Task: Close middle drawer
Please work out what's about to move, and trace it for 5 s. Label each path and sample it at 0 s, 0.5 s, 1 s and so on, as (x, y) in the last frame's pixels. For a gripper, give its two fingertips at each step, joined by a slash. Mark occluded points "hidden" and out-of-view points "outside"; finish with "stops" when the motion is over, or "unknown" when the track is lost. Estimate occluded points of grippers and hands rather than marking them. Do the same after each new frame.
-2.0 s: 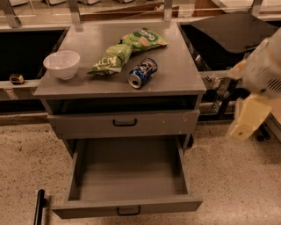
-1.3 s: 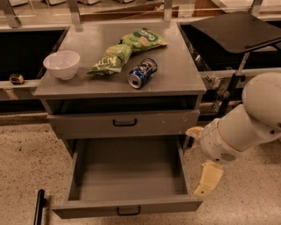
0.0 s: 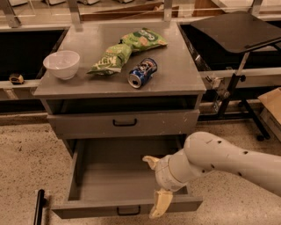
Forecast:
grey drawer with black handle: (128, 177) (128, 177) (128, 177) (128, 177) (128, 177) (128, 177) (128, 177) (128, 177) (128, 173) (128, 169) (128, 168)
robot gripper: (143, 159)/(151, 216) (142, 163)/(149, 217) (140, 178)/(144, 221) (139, 201)/(140, 218) (140, 212)/(140, 217) (141, 216)/(142, 219) (142, 219)/(143, 222) (144, 215)/(146, 223) (144, 204)/(150, 223) (145, 198)/(153, 223) (146, 201)/(151, 216)

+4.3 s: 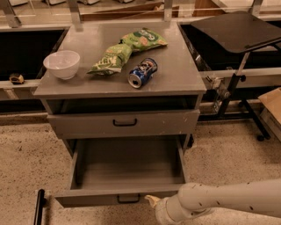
grey drawer with black handle: (128, 169) (128, 168) (128, 168) (128, 167) (128, 167) (128, 165) (128, 159) stops
robot gripper: (145, 197)/(154, 223) (146, 200)/(151, 219) (146, 203)/(149, 212) (147, 204)/(148, 207) (149, 203)/(150, 206) (150, 197)/(153, 211) (149, 178)/(158, 223) (147, 181)/(155, 220) (144, 188)/(149, 209) (145, 189)/(146, 194) (145, 186)/(146, 190)

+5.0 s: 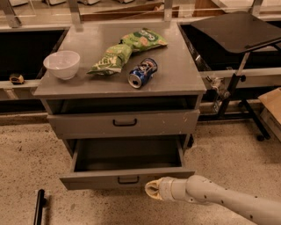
grey drawer with black handle: (128, 158) (128, 158) (128, 157) (128, 154) (128, 151) (128, 149) (128, 149) (128, 146) (128, 144) stops
robot gripper: (145, 186)/(146, 190) (146, 184)/(147, 195) (147, 181)/(148, 200) (148, 177)/(148, 201) (149, 173)/(148, 203) (151, 171)/(149, 200) (154, 174)/(150, 189) (158, 166)/(150, 196) (158, 160)/(150, 196) (156, 157)/(149, 194) (155, 159)/(149, 198)

